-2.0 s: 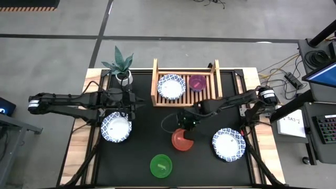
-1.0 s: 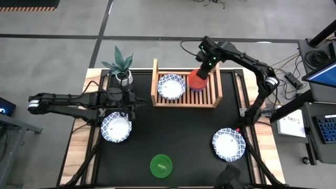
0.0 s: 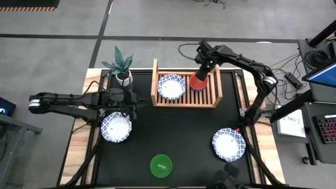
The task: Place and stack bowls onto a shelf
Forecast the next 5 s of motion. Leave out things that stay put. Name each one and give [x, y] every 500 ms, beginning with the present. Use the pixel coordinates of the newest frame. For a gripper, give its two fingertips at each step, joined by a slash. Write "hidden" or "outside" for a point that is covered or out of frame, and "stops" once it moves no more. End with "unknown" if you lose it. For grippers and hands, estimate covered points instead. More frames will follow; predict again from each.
blue-patterned paper plate: [116, 127] [116, 127] [116, 127] [116, 127] [116, 127] [116, 127] [116, 127] [117, 127] [119, 129] [133, 119] [153, 101]
left gripper: [148, 101]/[148, 105] [148, 101]/[148, 105] [148, 101]/[148, 105] [148, 102]/[148, 106] [142, 122]/[137, 126] [128, 127]/[130, 132] [123, 129]/[130, 134] [124, 131]/[127, 134] [125, 135]/[127, 136] [136, 126]/[137, 127] [152, 109]/[153, 111]
right gripper: [202, 76]/[203, 75] [201, 78]/[203, 74] [199, 78]/[202, 73] [190, 92]/[191, 86] [192, 101]/[191, 97] [192, 103]/[191, 100] [191, 105]/[190, 103] stops

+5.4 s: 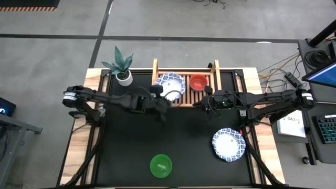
blue-patterned paper plate: [170, 87] [170, 76] [171, 85] stops
left gripper: [165, 95]/[166, 97] [166, 85]/[166, 87] [167, 92]/[167, 94] [168, 92]/[168, 95] [164, 91]/[165, 95] [160, 90]/[161, 94] [157, 89]/[157, 94] [154, 90]/[155, 95] [152, 91]/[152, 95] [150, 94]/[150, 98] [151, 107]/[150, 113]
right gripper: [194, 107]/[193, 104] [194, 107]/[193, 104] [194, 107]/[193, 104] [194, 107]/[193, 104] [190, 104]/[189, 101] [185, 100]/[185, 97] [180, 96]/[180, 94] [174, 94]/[174, 92] [168, 92]/[168, 89] [166, 94]/[167, 91] [180, 112]/[180, 108]

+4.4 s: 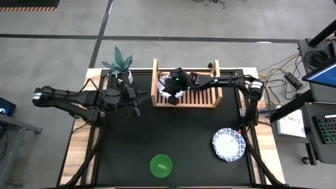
green bowl: [161, 166] [161, 166] [161, 166] [161, 166] [161, 166] [161, 166] [161, 166] [164, 166] [172, 147] [186, 102] [195, 80]
left gripper: [150, 92]/[150, 96] [151, 105]/[150, 110] [150, 110]/[148, 116] [148, 109]/[146, 115] [146, 107]/[144, 113] [141, 102]/[140, 108] [139, 101]/[138, 105] stops
right gripper: [163, 90]/[164, 87] [177, 108]/[177, 104] [182, 130]/[183, 125] [174, 149]/[177, 143] [167, 159]/[171, 153] [165, 160]/[169, 154] [164, 159]/[167, 152] [166, 158]/[168, 154] [173, 139]/[174, 136] [188, 95]/[189, 93] [198, 74]/[199, 72]

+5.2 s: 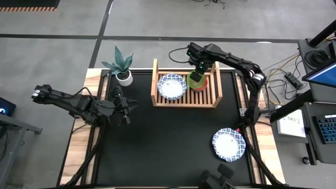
right gripper: [199, 75]/[200, 72] [198, 76]/[197, 73] [197, 77]/[194, 73] [195, 81]/[191, 78] [194, 100]/[190, 98] [192, 118]/[189, 119] [195, 134]/[192, 137] [214, 140]/[208, 145] [219, 140]/[213, 146] [217, 141]/[213, 144] [216, 139]/[209, 145]

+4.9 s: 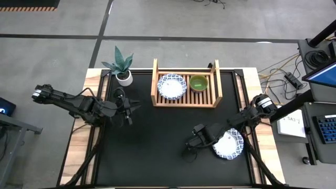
blue-patterned paper plate: [227, 143] [227, 143] [226, 143] [219, 140] [197, 116] [178, 89] [172, 84] stops
left gripper: [141, 101]/[141, 106] [141, 102]/[141, 107] [141, 102]/[142, 107] [141, 102]/[142, 107] [142, 107]/[142, 112] [142, 113]/[142, 118] stops
right gripper: [215, 140]/[209, 145] [217, 139]/[211, 144] [215, 140]/[212, 143] [209, 140]/[207, 141] [193, 121]/[192, 123] [179, 98]/[178, 100] [174, 92]/[173, 94] [173, 94]/[172, 96] [173, 94]/[172, 97] [174, 94]/[172, 98] [176, 93]/[174, 97]

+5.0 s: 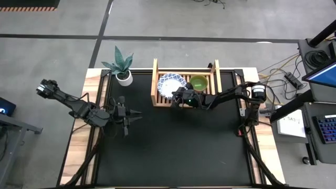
left gripper: [142, 112]/[143, 118] [145, 116]/[145, 120] [145, 119]/[145, 124] [141, 107]/[140, 111] [139, 106]/[139, 110] [137, 108]/[136, 111] [136, 107]/[136, 111] [135, 101]/[135, 104] [134, 94]/[135, 98] stops
right gripper: [176, 93]/[174, 97] [170, 102]/[170, 100] [188, 107]/[187, 104] [201, 107]/[200, 104] [208, 107]/[207, 104] [212, 107]/[211, 104] [217, 106]/[216, 103] [216, 103]/[216, 101] [214, 100]/[215, 98] stops

